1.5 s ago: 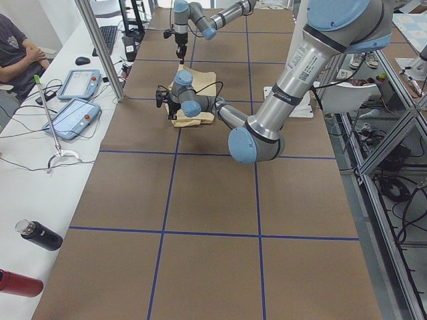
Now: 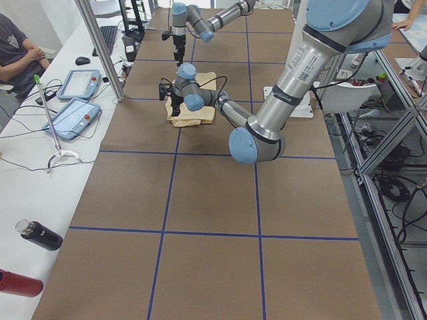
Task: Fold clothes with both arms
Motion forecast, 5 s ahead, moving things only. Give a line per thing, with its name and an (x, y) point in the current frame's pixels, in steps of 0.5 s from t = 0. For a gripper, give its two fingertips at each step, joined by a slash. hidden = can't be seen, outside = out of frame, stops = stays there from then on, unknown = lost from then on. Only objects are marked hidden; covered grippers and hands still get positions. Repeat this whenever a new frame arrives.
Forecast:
pale yellow shirt: (192, 99) (192, 99) (192, 99) (192, 99) (192, 99) (192, 99) (193, 97) (208, 91) (223, 85) (226, 84) (228, 84)
robot's left gripper: (173, 116)/(173, 108) (176, 113)/(175, 99) (177, 108)/(177, 94) (179, 106)/(178, 92) (179, 107)/(178, 93) (179, 108)/(178, 94) (179, 108)/(178, 94) (179, 109)/(178, 95) (179, 110)/(178, 96) (181, 110)/(180, 96) (204, 106)/(202, 92)
robot's right gripper: (179, 66)/(181, 64) (188, 64)/(192, 60) (205, 72)/(209, 67) (213, 77)/(216, 71) (215, 78)/(217, 75) (216, 77)/(216, 77) (219, 73)/(219, 73) (233, 65)/(233, 65) (255, 63)/(255, 62) (264, 63)/(264, 61) (247, 61)/(249, 54)

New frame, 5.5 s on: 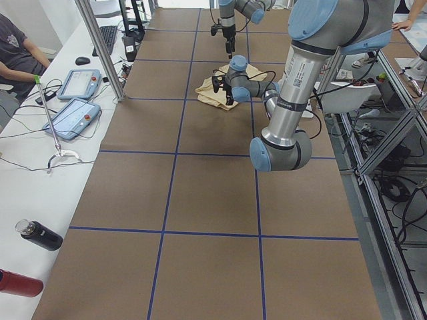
pale yellow shirt: (229, 84) (229, 84) (229, 84) (229, 84) (227, 85) (224, 86) (221, 88) (215, 92) (209, 94) (206, 95) (205, 96)
robot's left gripper: (226, 105)/(223, 91) (230, 108)/(227, 95) (228, 110)/(226, 99) (228, 111)/(226, 101) (227, 106)/(227, 105) (220, 104)/(220, 104) (203, 107)/(203, 106) (188, 106)/(188, 105) (175, 104)/(175, 104) (170, 103)/(170, 100) (177, 104)/(177, 91)
robot's right gripper: (231, 59)/(234, 52) (227, 59)/(230, 52) (227, 58)/(229, 52) (227, 58)/(229, 52) (226, 57)/(228, 51) (224, 55)/(227, 49) (223, 53)/(226, 47) (222, 52)/(225, 47) (222, 52)/(225, 46) (221, 53)/(224, 47) (223, 60)/(223, 53)

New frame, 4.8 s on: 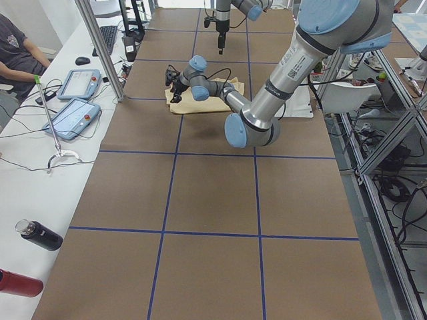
robot's left gripper: (172, 102)/(172, 93) (183, 104)/(183, 91) (187, 104)/(187, 90) stops
robot's right gripper: (221, 55)/(223, 48) (224, 66)/(222, 58) (222, 78)/(218, 71) (224, 82)/(221, 78) (226, 82)/(225, 80) (228, 83)/(227, 81) (229, 84)/(228, 83) (228, 82)/(228, 82) (230, 79)/(230, 79) (232, 76)/(232, 76) (227, 74)/(226, 72)

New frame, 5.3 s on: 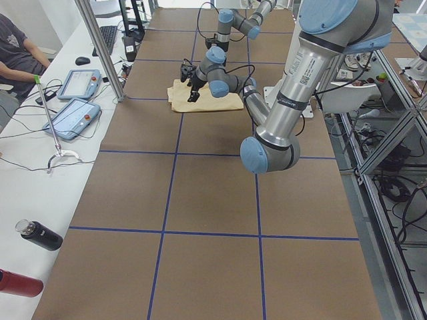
robot's left gripper: (189, 101)/(189, 87) (190, 94)/(190, 79) (189, 91)/(190, 76) stops
robot's right gripper: (221, 72)/(218, 66) (212, 75)/(209, 68) (208, 80)/(206, 74) (206, 80)/(205, 76) (204, 81)/(203, 79) (201, 81)/(201, 79) (200, 82)/(200, 80) (200, 81)/(200, 81) (198, 80)/(198, 80) (195, 83)/(195, 82) (194, 81)/(194, 80)

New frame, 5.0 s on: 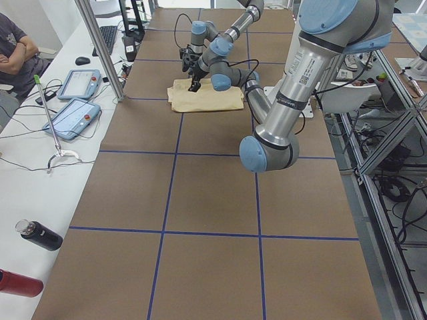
robot's left gripper: (189, 90)/(190, 75) (189, 90)/(190, 75) (189, 90)/(190, 75) (189, 90)/(190, 75) (189, 90)/(190, 75) (189, 90)/(190, 75) (189, 90)/(190, 74) (189, 90)/(190, 74) (189, 89)/(190, 74) (203, 90)/(202, 75) (228, 94)/(224, 80)
robot's right gripper: (194, 81)/(194, 80) (194, 81)/(194, 79) (195, 82)/(194, 78) (195, 82)/(194, 79) (195, 82)/(195, 80) (195, 82)/(195, 80) (195, 81)/(195, 81) (195, 81)/(195, 81) (195, 77)/(195, 77) (199, 72)/(199, 72) (209, 65)/(209, 61)

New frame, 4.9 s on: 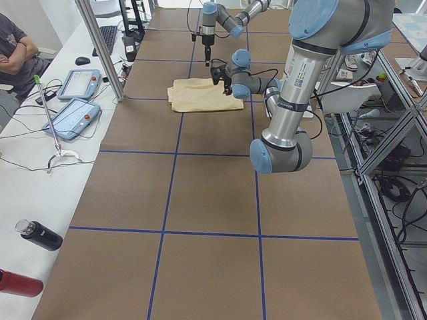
robot's left gripper: (225, 93)/(221, 78) (238, 101)/(233, 88) (239, 107)/(234, 94) (241, 108)/(237, 96) (243, 109)/(238, 98) (243, 110)/(239, 99) (241, 106)/(240, 101) (241, 103)/(241, 103) (241, 99)/(241, 99) (242, 95)/(242, 95) (242, 94)/(242, 93)
robot's right gripper: (208, 66)/(207, 62) (213, 61)/(213, 57) (214, 60)/(215, 56) (215, 60)/(216, 56) (215, 60)/(216, 56) (215, 60)/(216, 56) (215, 60)/(216, 56) (214, 60)/(216, 56) (221, 65)/(223, 62) (231, 76)/(235, 71) (235, 81)/(240, 74)

